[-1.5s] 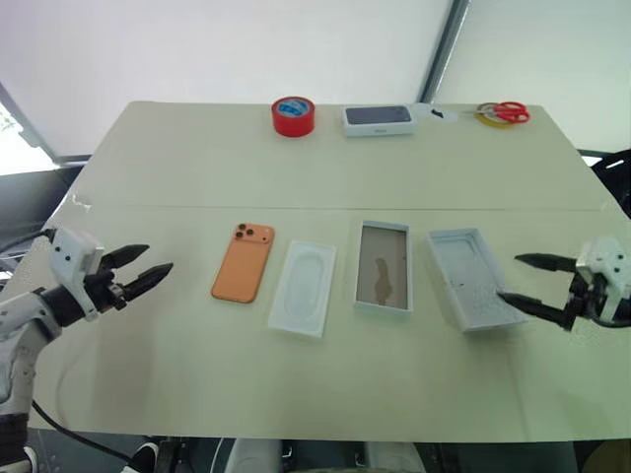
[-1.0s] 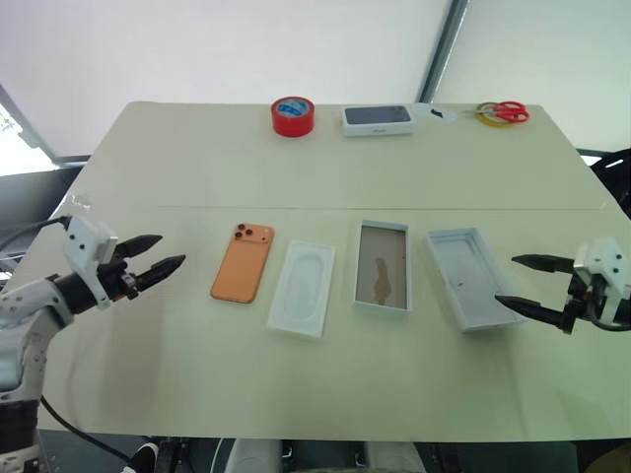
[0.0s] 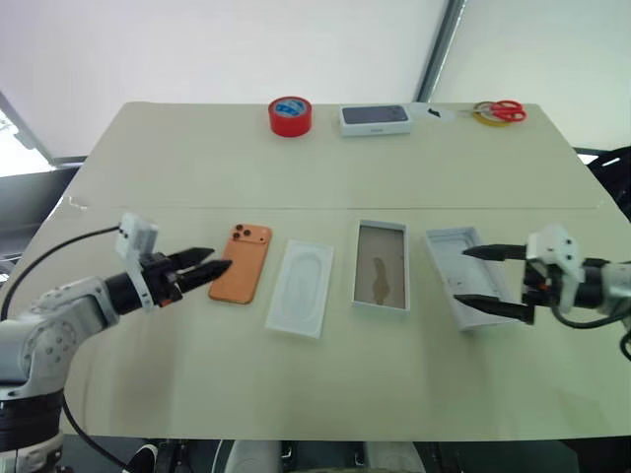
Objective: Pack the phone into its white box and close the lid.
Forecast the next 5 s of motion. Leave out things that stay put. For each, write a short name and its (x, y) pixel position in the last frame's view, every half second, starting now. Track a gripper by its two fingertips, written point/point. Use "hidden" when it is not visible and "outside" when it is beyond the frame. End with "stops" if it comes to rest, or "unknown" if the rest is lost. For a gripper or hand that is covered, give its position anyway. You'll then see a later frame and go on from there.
white tray insert: (303, 288) (303, 288) (303, 288) (311, 284) (284, 232) (290, 219) (307, 224) (310, 224) (337, 240) (347, 252) (349, 256)
white box base with brown interior: (384, 267) (384, 267) (384, 267) (384, 267) (384, 267) (384, 267) (355, 259) stops
left gripper: (233, 261)/(215, 250) (261, 291)/(244, 280) (289, 320)/(273, 309) (285, 315)/(280, 314) (265, 268)/(262, 269) (271, 260)/(268, 261) (286, 265)/(283, 266) (290, 263)/(287, 264) (318, 275)/(315, 275) (314, 279)/(309, 277) (282, 268)/(273, 261)
right gripper: (461, 252)/(453, 296) (428, 251)/(421, 297) (395, 249)/(389, 299) (395, 238)/(388, 288) (376, 249)/(369, 293) (371, 291)/(374, 329) (347, 295)/(344, 302) (345, 275)/(343, 301) (403, 258)/(399, 281) (398, 257)/(395, 277) (371, 268)/(370, 279)

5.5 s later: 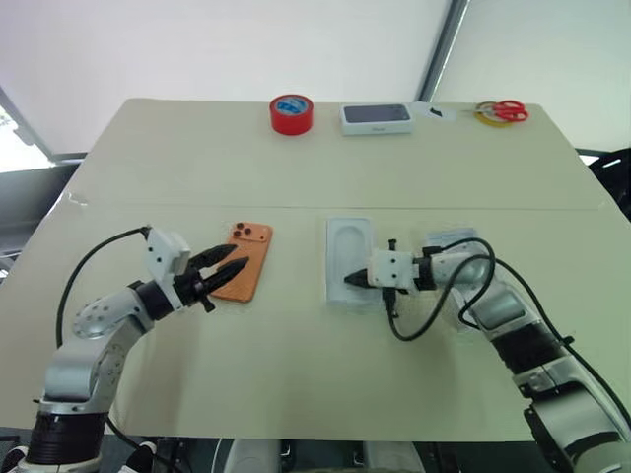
orange phone: (243, 262) (243, 262) (243, 262) (243, 262) (243, 262) (246, 260) (250, 256) (247, 256) (250, 258) (255, 258) (264, 247)
left gripper: (249, 257)/(238, 245) (242, 249)/(229, 238) (220, 249)/(208, 244) (210, 256)/(200, 256) (231, 258)/(216, 258) (250, 260)/(235, 261) (263, 263)/(252, 264) (261, 264)/(255, 266) (263, 270)/(258, 272) (268, 275)/(263, 277) (278, 263)/(272, 265)
right gripper: (344, 279)/(344, 281) (338, 267)/(338, 269) (339, 261)/(339, 263) (273, 248)/(274, 250) (268, 259)/(268, 262) (266, 263)/(266, 266) (267, 263)/(267, 266) (267, 263)/(267, 266) (293, 266)/(295, 290) (325, 289)/(332, 328) (333, 300)/(337, 321)

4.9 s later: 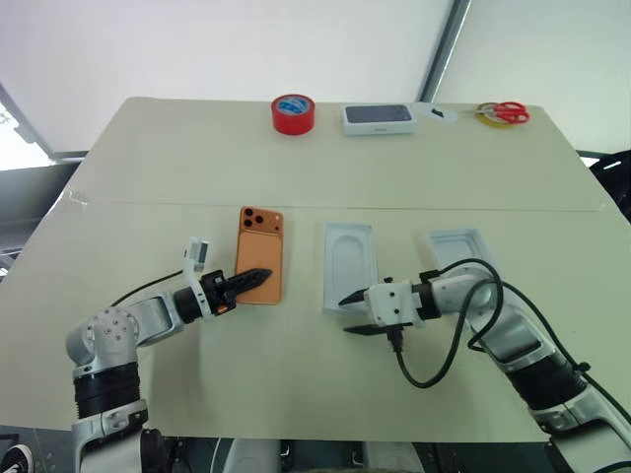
orange phone: (259, 255) (283, 213) (299, 223) (313, 237) (314, 245) (316, 246) (317, 248) (323, 250) (374, 279) (386, 289) (386, 290)
white tray insert: (349, 266) (326, 245) (322, 248) (319, 248) (319, 248) (317, 249) hidden hidden hidden hidden hidden
white box base with brown interior: (349, 268) (326, 247) (322, 250) (319, 251) (319, 251) (318, 251) (317, 251) (322, 253) (375, 282) (387, 291) (387, 292)
left gripper: (273, 271)/(267, 273) (297, 232)/(292, 235) (312, 238)/(307, 241) (325, 251)/(320, 254) (330, 256)/(323, 258) (326, 260)/(308, 258) (291, 249)/(272, 242) (296, 249)/(290, 245) (346, 284)/(342, 281) (353, 292)/(349, 289) (316, 281)/(302, 250)
right gripper: (337, 305)/(342, 329) (318, 283)/(317, 289) (313, 261)/(309, 298) (373, 239)/(368, 267) (369, 235)/(364, 264) (365, 235)/(360, 264) (362, 239)/(357, 258) (358, 251)/(356, 257) (403, 279)/(402, 283) (416, 280)/(416, 283) (437, 230)/(418, 263)

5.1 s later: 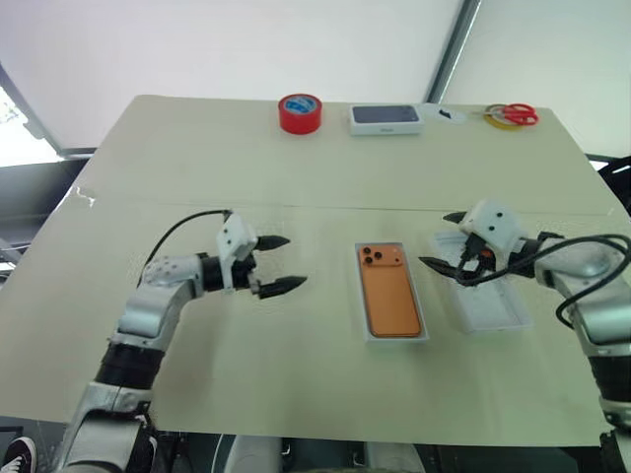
white box lid with orange phone print: (474, 279) (474, 279) (469, 273) (464, 268) (453, 241) (402, 262) (351, 282) (344, 283) (377, 286) (375, 296) (382, 293)
left gripper: (308, 278)/(291, 240) (274, 306)/(263, 259) (278, 301)/(269, 265) (283, 296)/(275, 271) (285, 282)/(283, 279) (295, 280)/(293, 277) (305, 279)/(303, 276) (326, 279)/(323, 277) (356, 273)/(353, 270) (335, 298)/(332, 295) (343, 289)/(340, 287)
right gripper: (442, 218)/(418, 258) (449, 285)/(427, 301) (443, 280)/(428, 293) (438, 275)/(430, 285) (431, 252)/(429, 262) (386, 266)/(384, 273) (341, 280)/(339, 283) (346, 272)/(343, 274) (418, 255)/(415, 257) stops

